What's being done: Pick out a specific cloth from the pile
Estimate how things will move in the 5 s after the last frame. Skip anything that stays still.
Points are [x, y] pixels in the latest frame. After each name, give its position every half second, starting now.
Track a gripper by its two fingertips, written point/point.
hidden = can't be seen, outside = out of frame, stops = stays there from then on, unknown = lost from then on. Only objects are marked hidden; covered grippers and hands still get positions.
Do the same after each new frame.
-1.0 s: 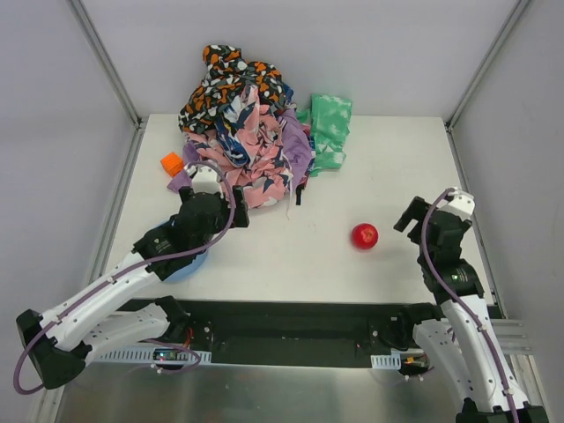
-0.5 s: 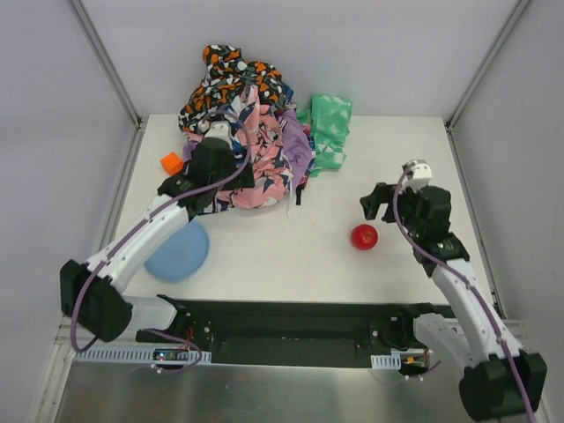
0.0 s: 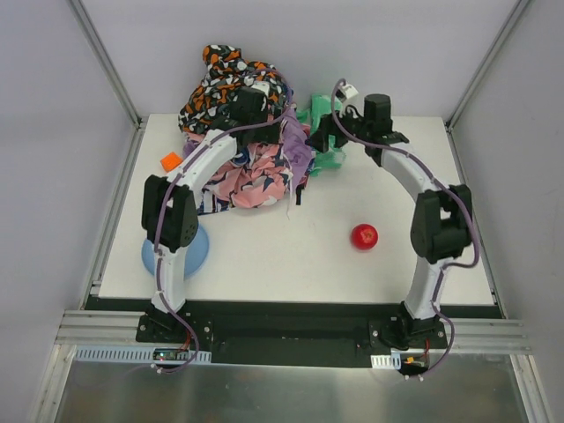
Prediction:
purple shirt: [286, 148] [284, 148] [289, 140] [336, 115] [442, 149] [448, 168] [446, 173] [428, 137] [409, 178] [402, 195] [402, 196]
pink patterned cloth: [248, 167] [242, 169] [234, 166] [230, 162] [243, 167] [244, 167] [244, 167] [246, 167] [245, 166] [241, 156] [239, 155]
orange and black camouflage cloth: [229, 88] [225, 89] [220, 89] [214, 91] stops
blue and white patterned cloth: [242, 163] [240, 164] [239, 165] [246, 168] [252, 165] stops
left gripper: [254, 139]/[276, 137] [241, 137]/[264, 134] [234, 136]/[256, 131] [223, 135]/[246, 130] [223, 137]/[245, 131] [221, 137]/[244, 132] [220, 138]/[243, 132] [219, 138]/[243, 133] [230, 146]/[254, 143] [227, 195]/[248, 193] [227, 219]/[243, 211]
right gripper: [309, 145]/[324, 152] [292, 152]/[302, 157] [313, 129]/[320, 136] [391, 63]/[395, 70] [502, 31]/[506, 37] outside outside [467, 67]/[470, 75] [441, 155]/[446, 162] [412, 183]/[420, 192] [418, 195]/[431, 205]

